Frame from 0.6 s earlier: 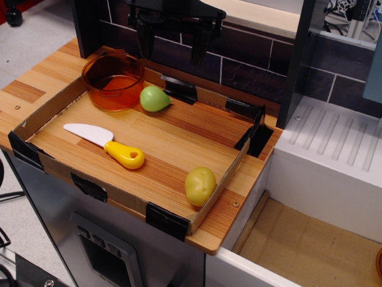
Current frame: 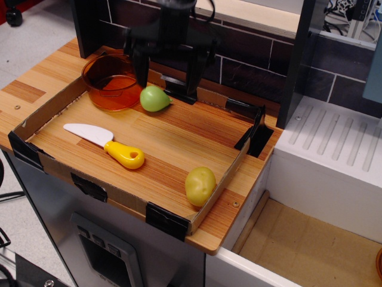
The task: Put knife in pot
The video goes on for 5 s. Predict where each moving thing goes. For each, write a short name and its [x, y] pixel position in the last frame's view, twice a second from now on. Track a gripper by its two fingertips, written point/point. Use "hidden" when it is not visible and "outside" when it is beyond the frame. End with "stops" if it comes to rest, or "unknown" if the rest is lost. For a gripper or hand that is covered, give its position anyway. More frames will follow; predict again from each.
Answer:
toy knife with yellow handle: [106, 145] [105, 146] [104, 146] [103, 147] [102, 149] [97, 134] [90, 105] [79, 78] [57, 63] [66, 61] [82, 68]
black robot gripper: [142, 87]/[191, 94] [125, 125]/[171, 120] [109, 163]/[151, 146] [104, 179]/[142, 159] [110, 178]/[140, 164] [110, 162]/[136, 148] [109, 132]/[133, 117] [105, 102]/[125, 87] [87, 74]/[95, 64] [96, 71]/[104, 61] [111, 76]/[120, 62]

